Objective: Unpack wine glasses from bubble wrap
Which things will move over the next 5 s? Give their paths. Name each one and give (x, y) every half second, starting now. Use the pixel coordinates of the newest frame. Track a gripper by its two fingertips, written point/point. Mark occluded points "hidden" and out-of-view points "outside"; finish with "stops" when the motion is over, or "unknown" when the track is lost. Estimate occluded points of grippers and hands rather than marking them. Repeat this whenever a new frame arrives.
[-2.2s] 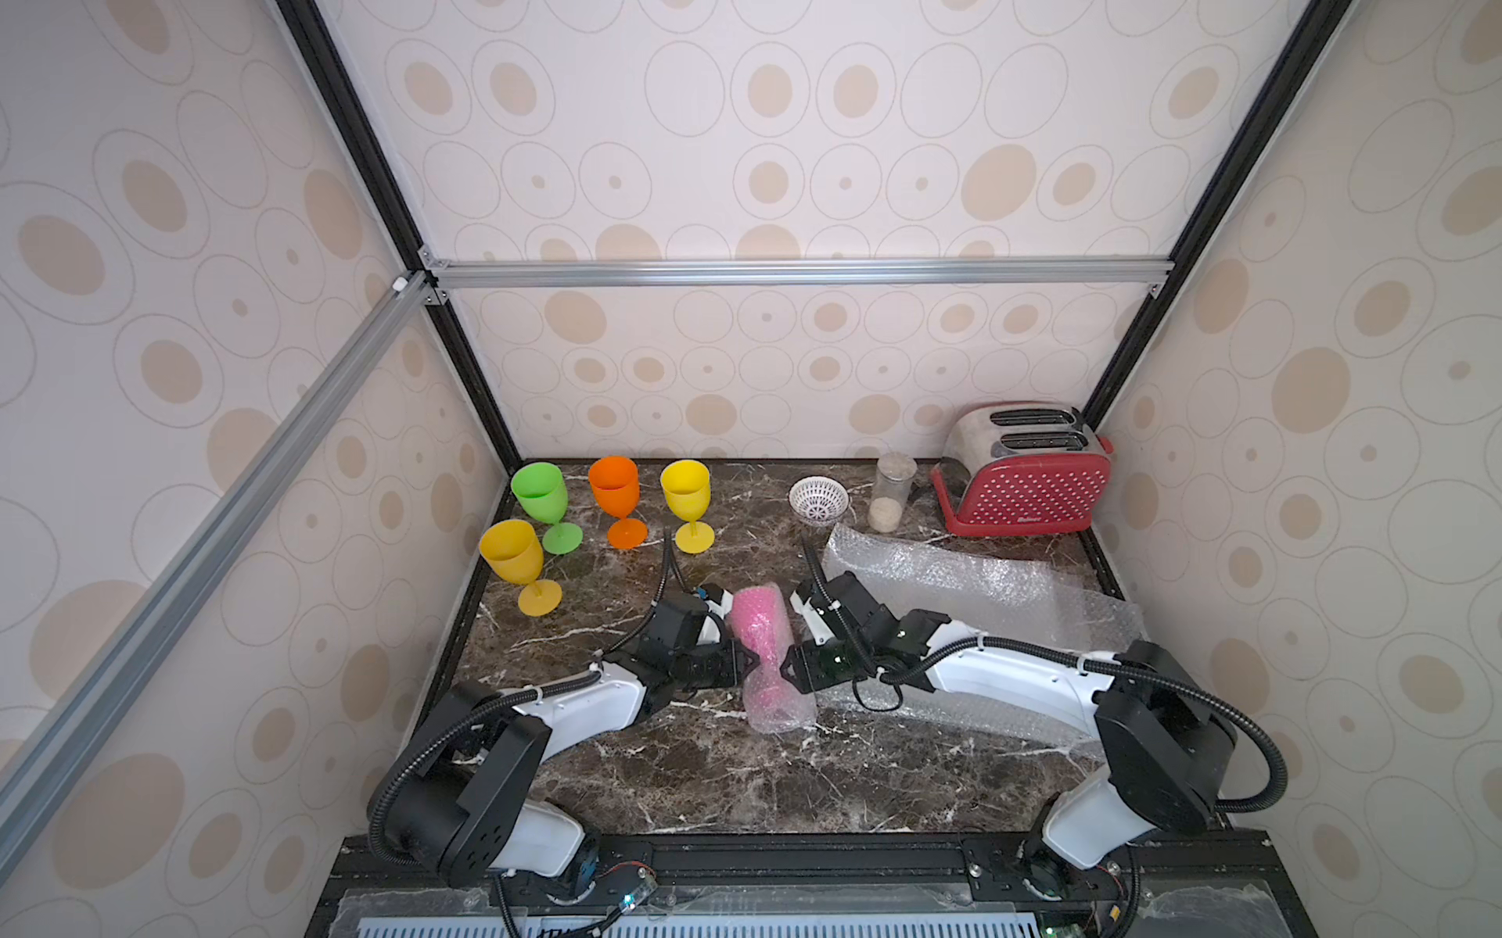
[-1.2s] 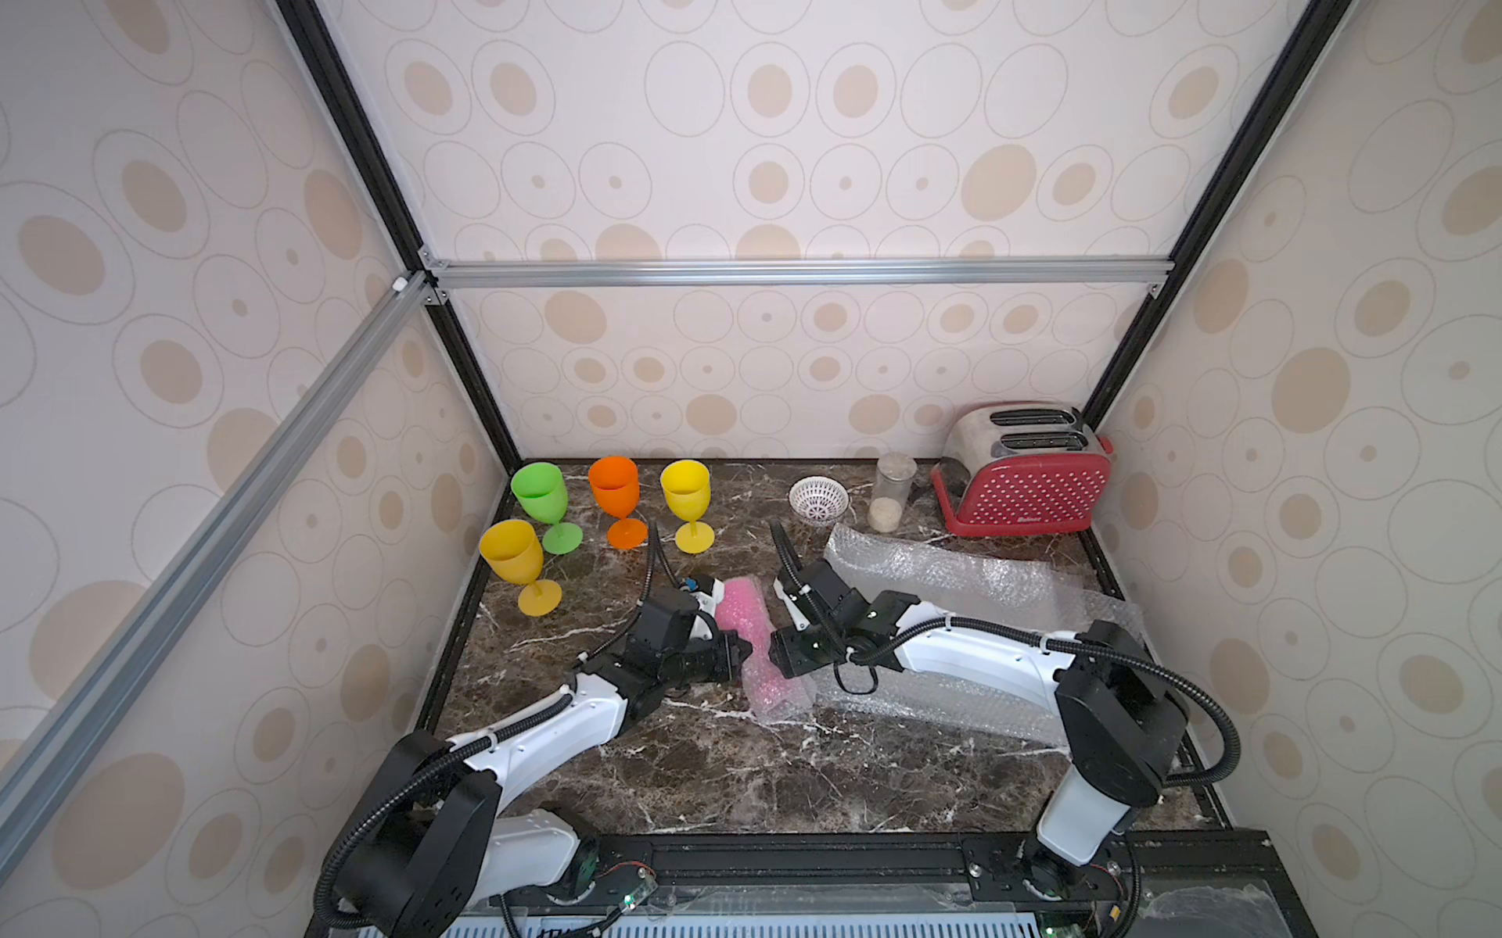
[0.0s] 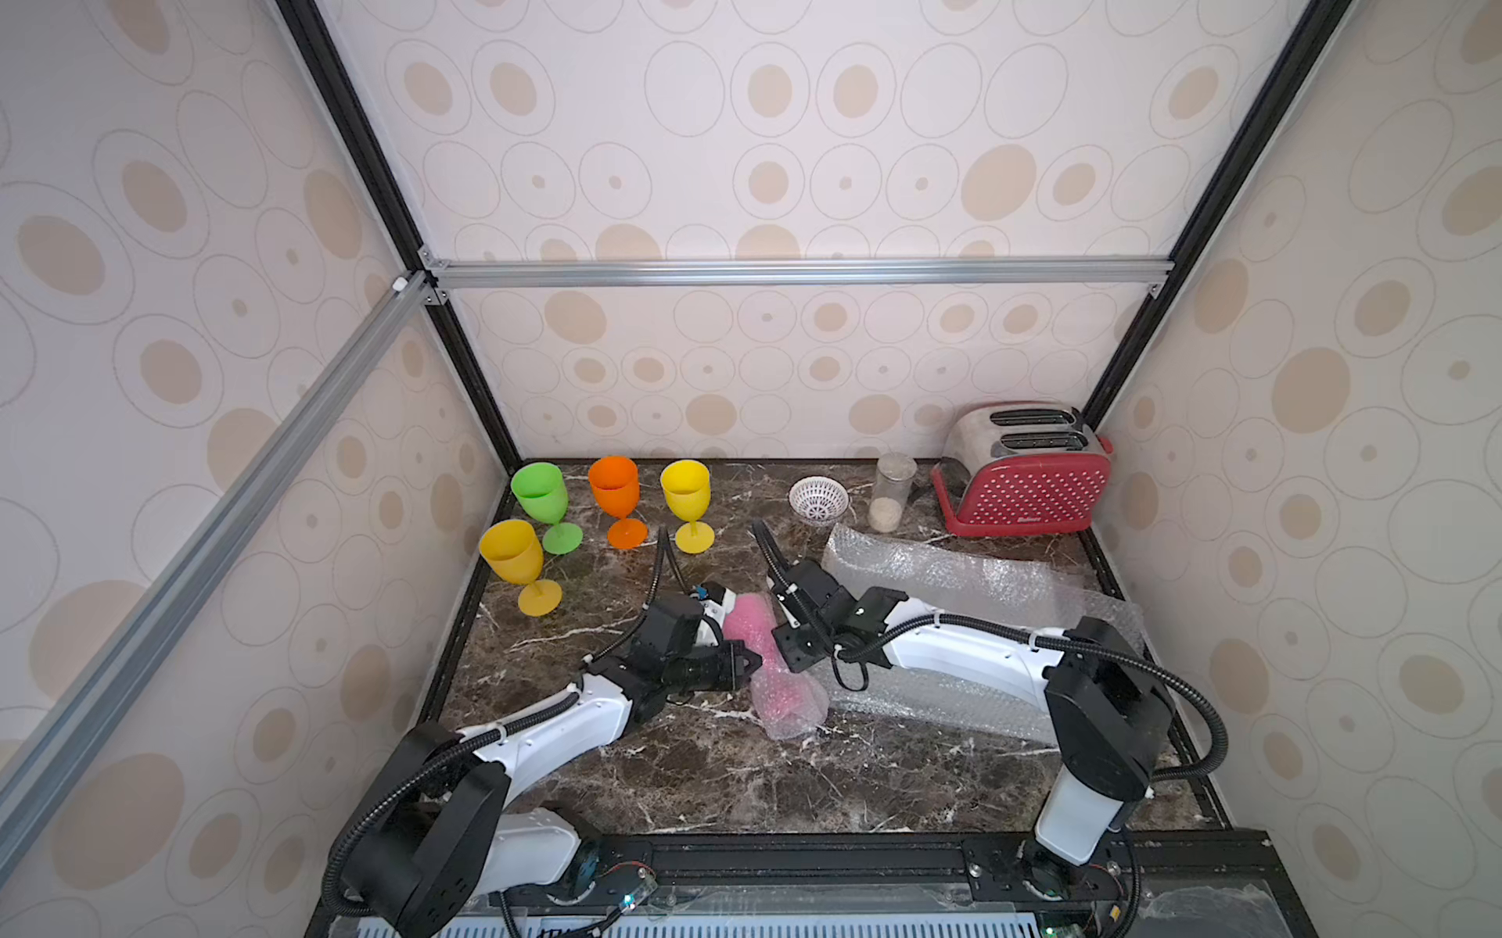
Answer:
pink wine glass: (767, 654) (767, 656) (767, 658) (764, 661) (759, 667) (757, 669) (755, 671) (752, 671) (746, 672) stops
robot's left gripper: (760, 663)/(761, 663) (764, 663)/(765, 663) (762, 667)/(763, 667) (760, 669)/(761, 669) (754, 677)/(755, 677) (749, 678)/(751, 678) (747, 680)/(748, 680) (742, 682)/(743, 682) (713, 674)/(732, 673) (721, 667)/(744, 666) (722, 686)/(746, 684)
robot's right gripper: (778, 642)/(802, 629) (776, 637)/(800, 623) (775, 635)/(798, 622) (775, 632)/(796, 622) (781, 626)/(804, 617) (783, 618)/(810, 607) (786, 650)/(808, 641) (789, 652)/(790, 652) (789, 647)/(789, 647) (768, 648)/(768, 648) (752, 657)/(752, 657)

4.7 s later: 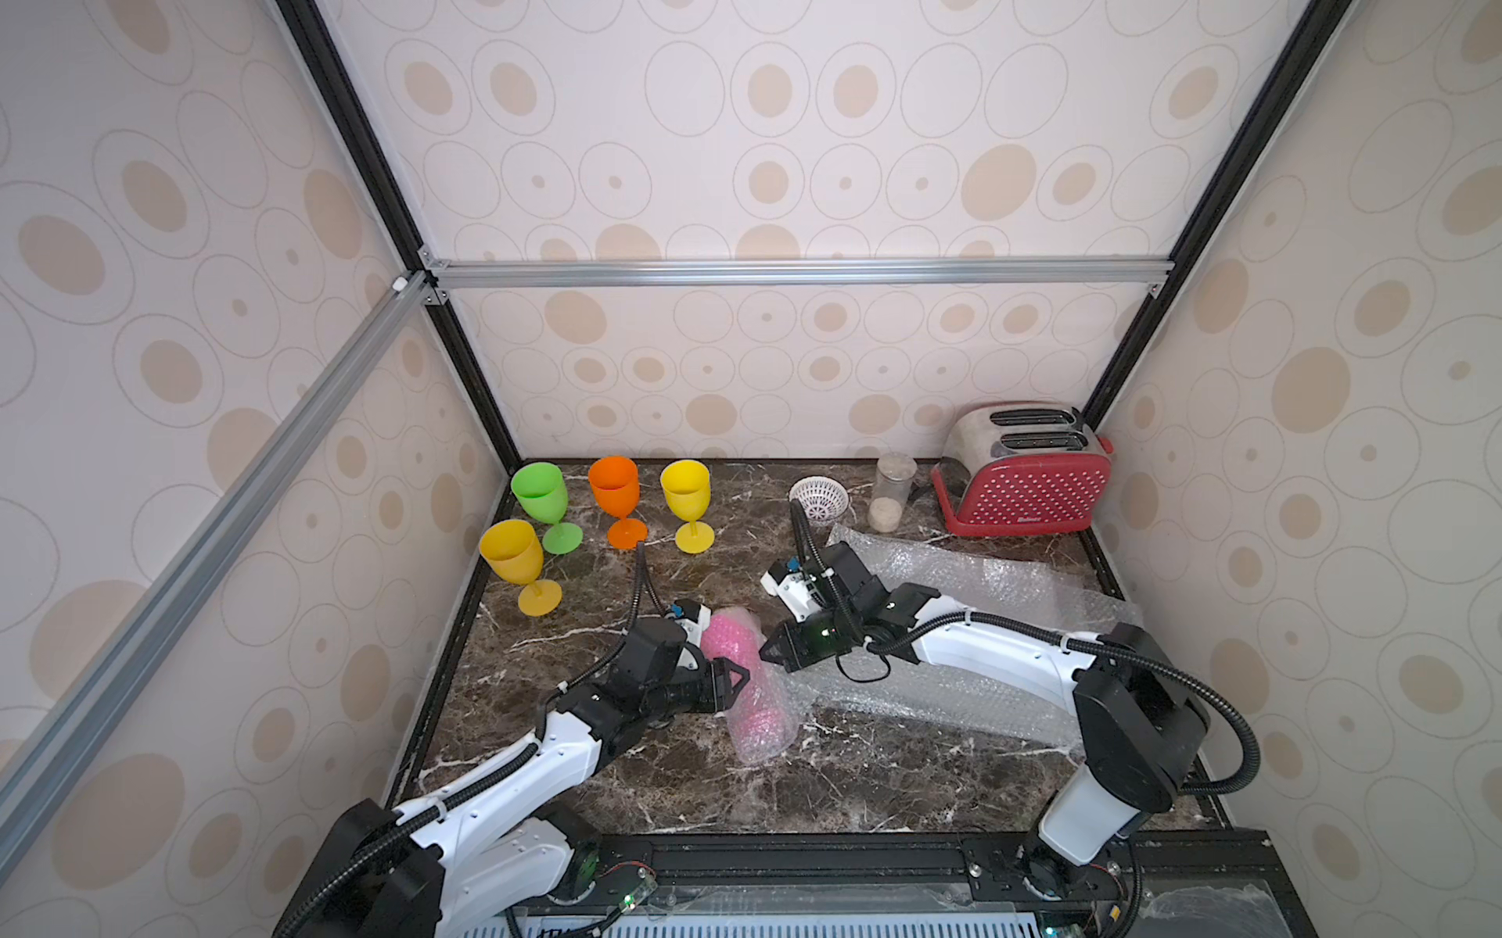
pink wine glass: (744, 680) (744, 682) (746, 682) (743, 682) (744, 682) (742, 682) (728, 668) (711, 667) stops
robot's left gripper: (722, 677)/(748, 677) (732, 687)/(737, 687) (720, 685)/(722, 684) (698, 690)/(701, 689) (707, 660)/(731, 658) (727, 680)/(746, 681) (705, 662)/(707, 661) (663, 664)/(665, 663) (640, 676)/(649, 669) (635, 649)/(663, 633) (643, 654)/(675, 640)
robot's right gripper: (760, 653)/(760, 653) (757, 657)/(757, 657) (804, 660)/(804, 660) (831, 669)/(831, 669) (810, 669)/(810, 669) (801, 672)/(801, 672) (809, 662)/(809, 662) (839, 666)/(839, 666) (844, 669)/(844, 669) (826, 673)/(844, 673) (838, 659)/(876, 651)

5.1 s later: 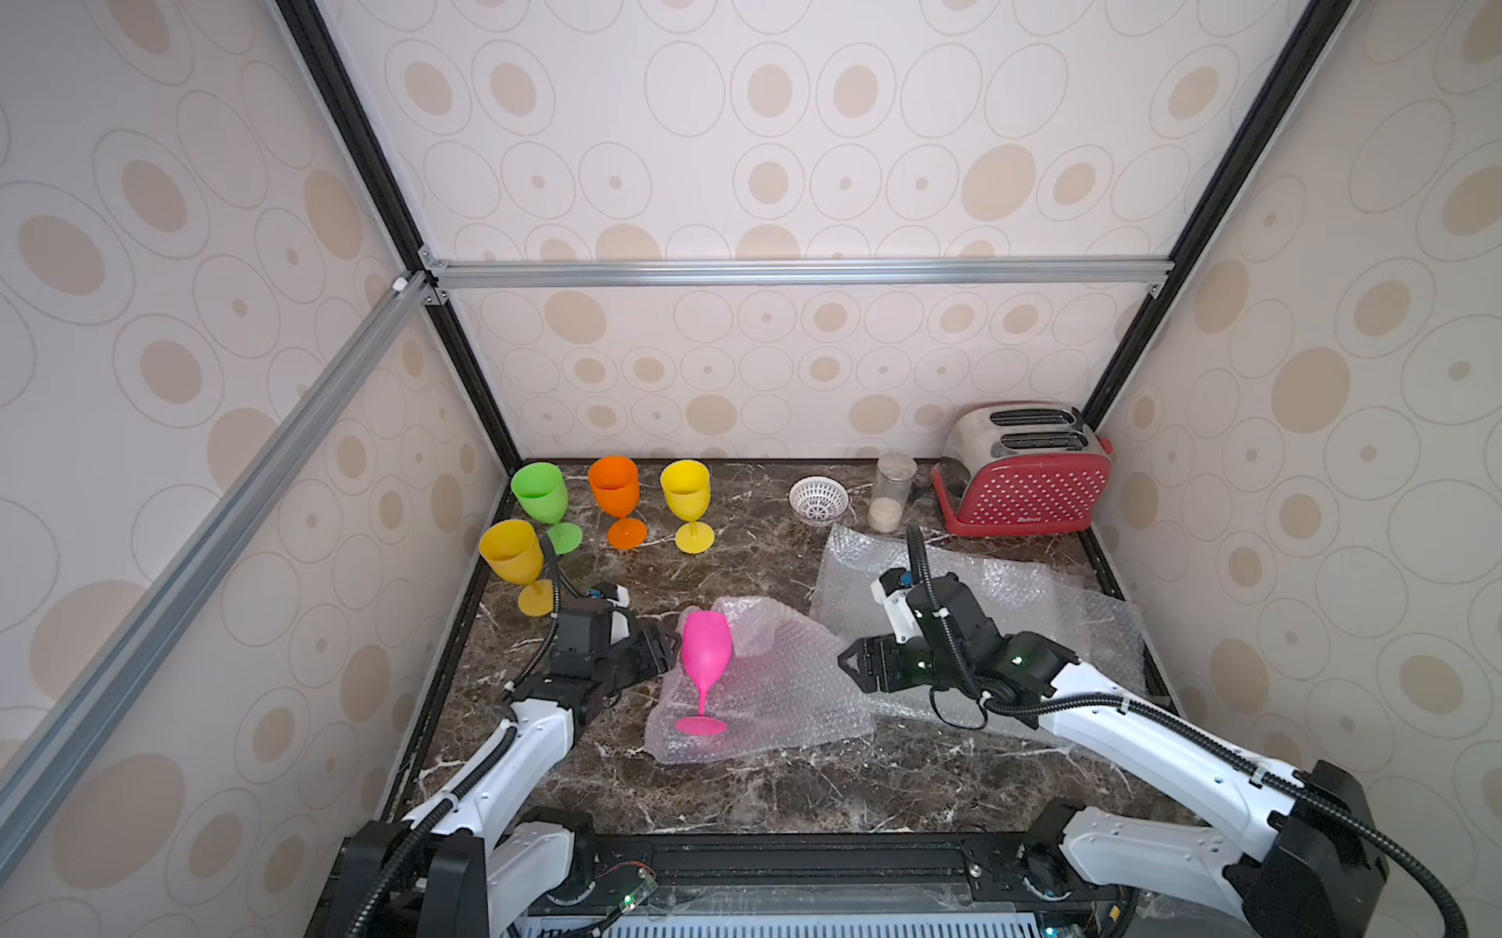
robot's left gripper: (649, 653)/(681, 640) (666, 658)/(684, 652) (659, 656)/(661, 655) (653, 658)/(655, 657) (658, 658)/(659, 657) (661, 658)/(662, 657) (661, 658)/(663, 657) (648, 659)/(650, 658) (632, 660)/(634, 659) (623, 670)/(634, 664) (625, 638)/(648, 629)
robot's right gripper: (839, 659)/(877, 651) (839, 666)/(877, 659) (876, 678)/(917, 683) (900, 668)/(936, 673) (791, 647)/(825, 625) (749, 675)/(787, 646) (767, 670)/(779, 660) (798, 635)/(798, 635) (850, 620)/(850, 620) (854, 629)/(856, 629) (848, 621)/(866, 620)

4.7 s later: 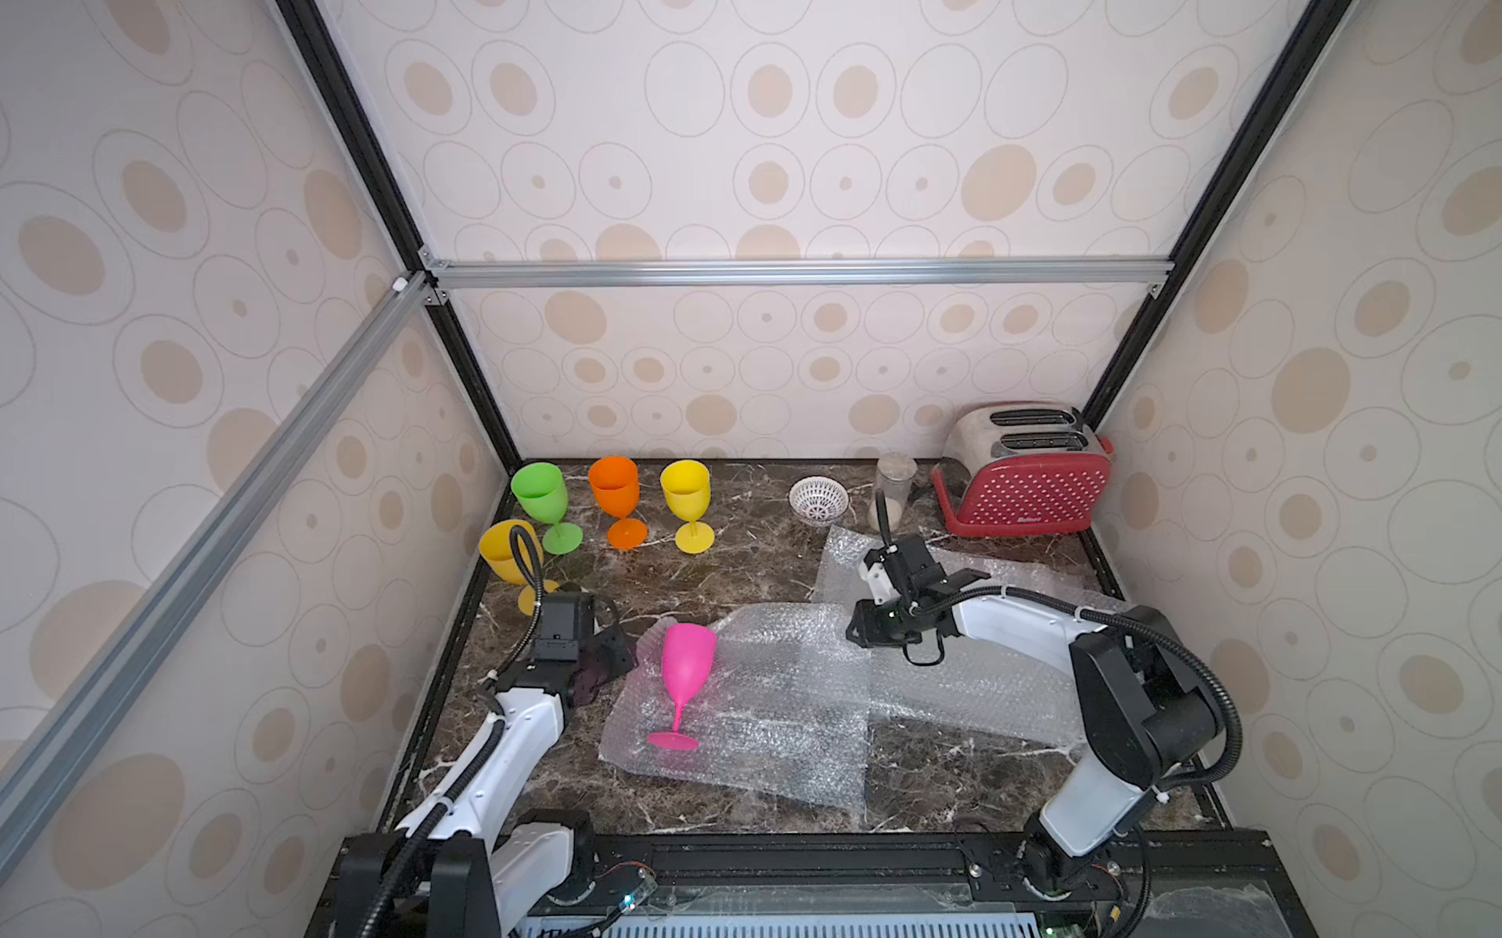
pink wine glass: (683, 682) (683, 682) (682, 680) (674, 674) (671, 642) (699, 613) (749, 630) (791, 648) (803, 651) stops
clear bubble wrap sheet: (746, 706) (748, 704) (751, 700) (747, 684) (740, 673) stops
robot's left gripper: (608, 656)/(631, 644) (651, 659)/(673, 651) (675, 703)/(696, 698) (675, 703)/(681, 701) (676, 668)/(682, 667) (698, 641)/(704, 640) (749, 661)/(754, 665) (774, 669)/(779, 674) (781, 672)/(785, 677) stops
robot's right gripper: (849, 631)/(863, 631) (853, 613)/(872, 612) (864, 609)/(889, 607) (865, 613)/(896, 611) (859, 614)/(888, 613) (850, 612)/(876, 611) (847, 579)/(872, 579) (840, 584)/(860, 585) (834, 608)/(847, 607) stops

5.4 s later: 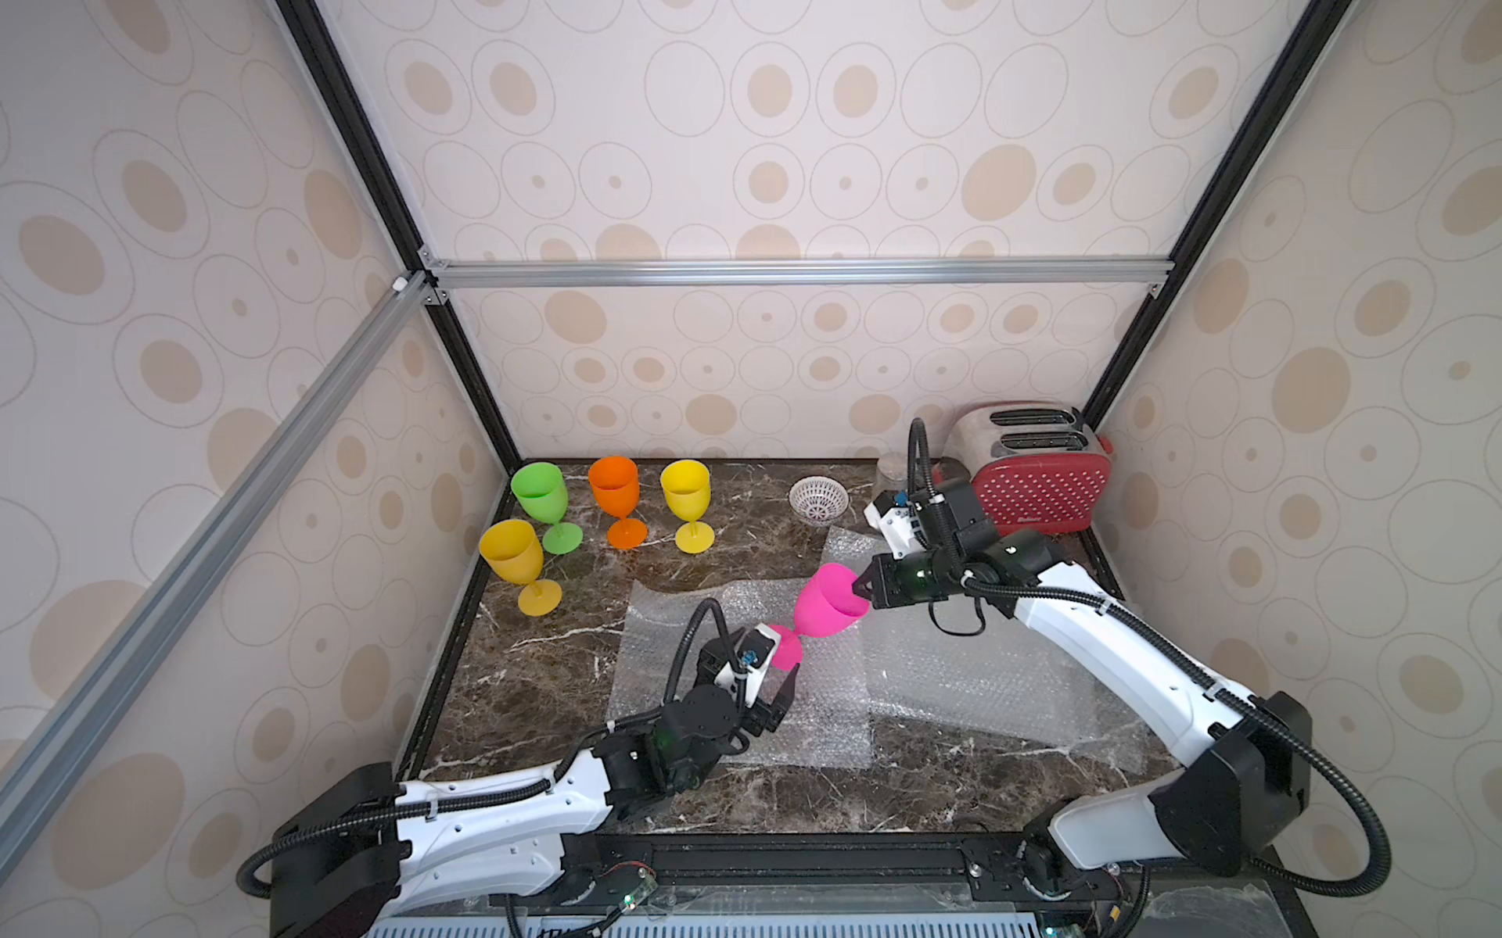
pink wine glass: (814, 614) (800, 579) (767, 543) (760, 514) (776, 526) stops
robot's left gripper: (743, 630)/(794, 663) (686, 620)/(736, 624) (666, 633)/(712, 628) (661, 643)/(706, 637) (660, 644)/(705, 639) (659, 647)/(705, 641) (656, 647)/(704, 643) (637, 616)/(698, 620) (571, 602)/(637, 596) (570, 602)/(632, 600) (572, 587)/(633, 586)
robot's right gripper: (853, 586)/(853, 586) (833, 551)/(833, 551) (790, 512)/(790, 512) (788, 489)/(788, 489) (800, 496)/(800, 496) (781, 493)/(797, 491) (788, 483)/(809, 478) (866, 512)/(913, 497) (947, 584)/(1011, 579) (980, 590)/(1042, 597) (958, 590)/(1014, 590)

